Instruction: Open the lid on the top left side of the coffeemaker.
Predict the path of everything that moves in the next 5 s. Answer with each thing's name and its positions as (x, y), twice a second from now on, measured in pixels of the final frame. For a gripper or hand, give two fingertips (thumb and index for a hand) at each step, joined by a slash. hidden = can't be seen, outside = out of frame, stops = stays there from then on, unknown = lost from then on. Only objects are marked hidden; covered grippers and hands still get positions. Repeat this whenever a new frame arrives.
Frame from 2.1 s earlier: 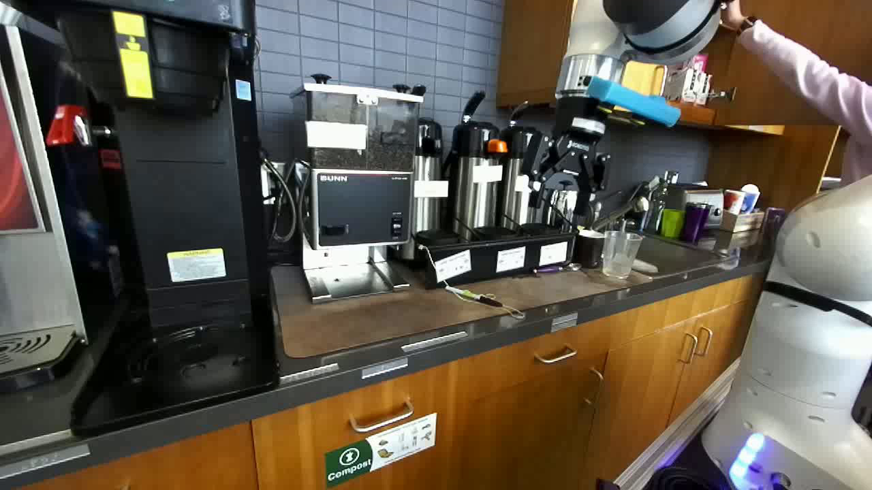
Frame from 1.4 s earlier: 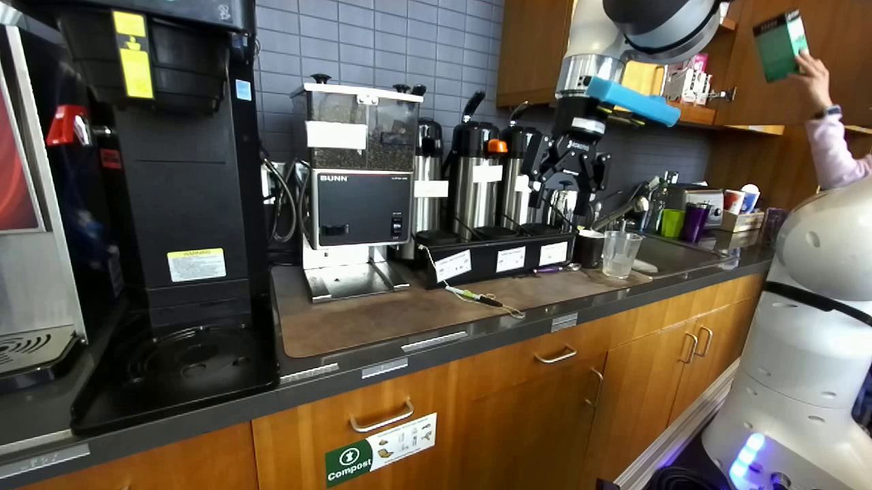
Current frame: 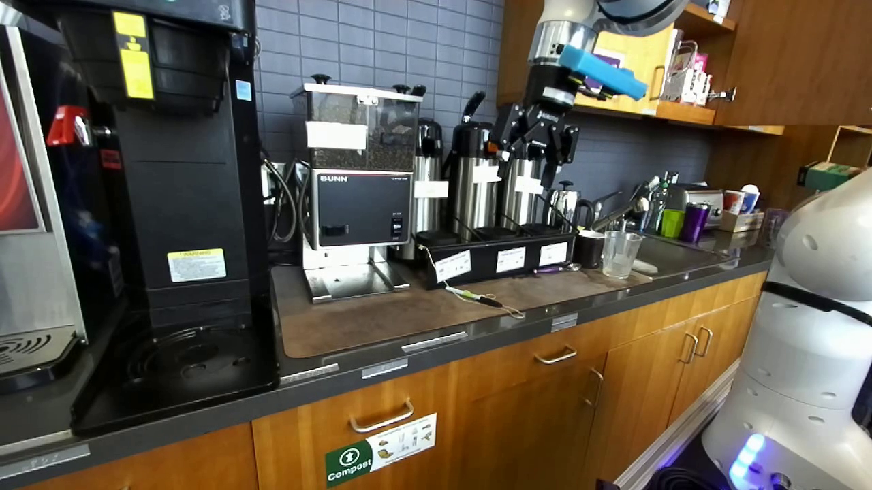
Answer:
green cardboard box: (828, 177) (832, 172) (835, 169) (837, 167) (826, 173) (822, 174) (813, 117) hidden hidden hidden hidden
gripper: (541, 188)/(502, 180) (515, 158)/(476, 149) (490, 142)/(452, 133) (463, 132)/(424, 122) (452, 115)/(413, 106) (443, 91)/(404, 82) (433, 76)/(394, 66) (417, 73)/(379, 60) (403, 78)/(366, 67) (393, 78)/(357, 67) (384, 79)/(349, 66)

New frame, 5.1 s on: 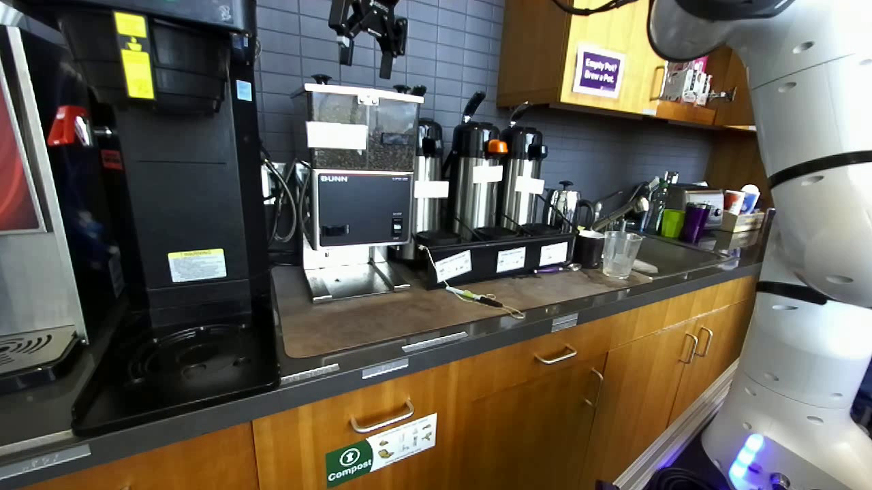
wooden cabinet door: (796, 49) (796, 49) (793, 49) (775, 46) (738, 44) (708, 47) stops
gripper: (383, 79)/(347, 67) (371, 79)/(335, 66) (362, 76)/(326, 61) (355, 75)/(322, 60) (346, 76)/(317, 62) (339, 77)/(315, 65) (335, 77)/(313, 67) (335, 81)/(316, 72) (335, 82)/(317, 74) (333, 85)/(319, 80) (333, 86)/(326, 84)

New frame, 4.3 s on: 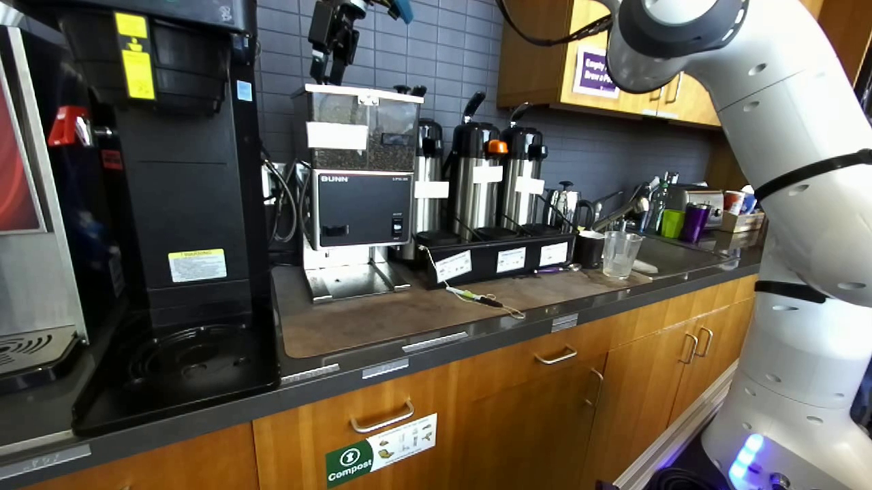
gripper: (334, 84)/(318, 77) (332, 86)/(326, 84) (332, 86)/(325, 84) (332, 85)/(325, 83) (333, 84)/(325, 81) (334, 80)/(326, 78) (338, 73)/(330, 70) (339, 71)/(330, 68) (340, 69)/(332, 66) (338, 50)/(329, 47) (337, 37)/(328, 34)

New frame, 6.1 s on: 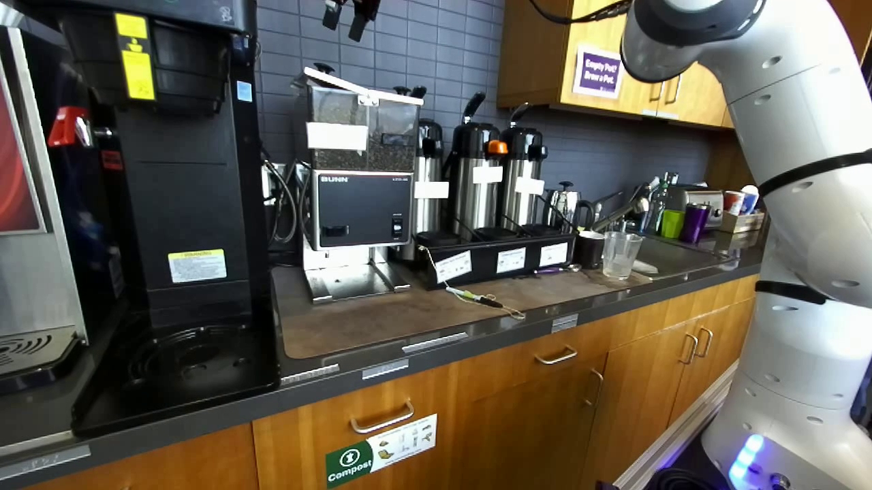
gripper: (352, 39)/(330, 28) (348, 49)/(326, 34) (343, 54)/(320, 37) (340, 60)/(319, 43) (339, 62)/(319, 47) (338, 67)/(319, 53) (334, 75)/(315, 60) (328, 80)/(316, 71) (325, 77)/(317, 71) (327, 74)/(318, 67) (329, 69)/(321, 62)

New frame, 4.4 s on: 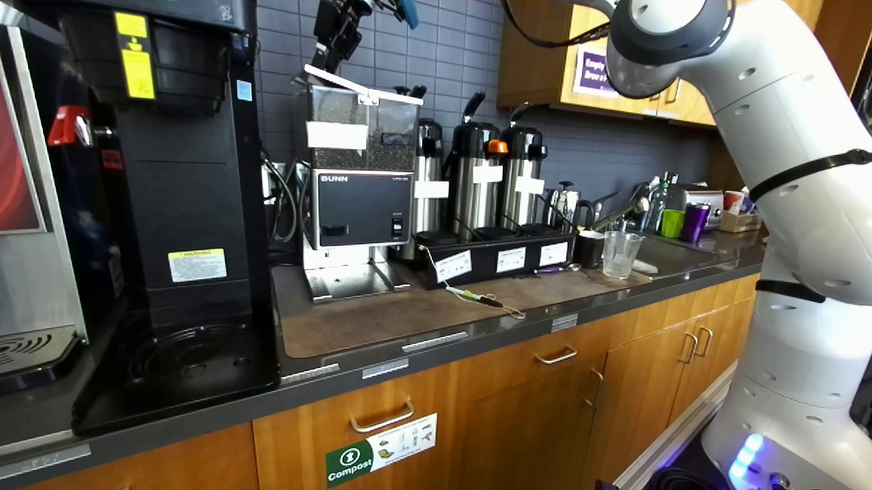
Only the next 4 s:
pale purple mug: hidden hidden (680, 212) (665, 215) (654, 218) stops
hand on the left: outside outside (677, 188)/(668, 193) (663, 199)/(654, 201) (651, 207)/(643, 207) stops
hand on the right: outside outside (698, 196)/(694, 204) (684, 198)/(680, 206) (673, 201)/(669, 209) stops
gripper: (326, 75)/(318, 68) (329, 70)/(320, 63) (331, 66)/(323, 59) (334, 63)/(325, 56) (351, 23)/(342, 15) outside outside (446, 56)/(433, 47) (494, 124)/(477, 120)

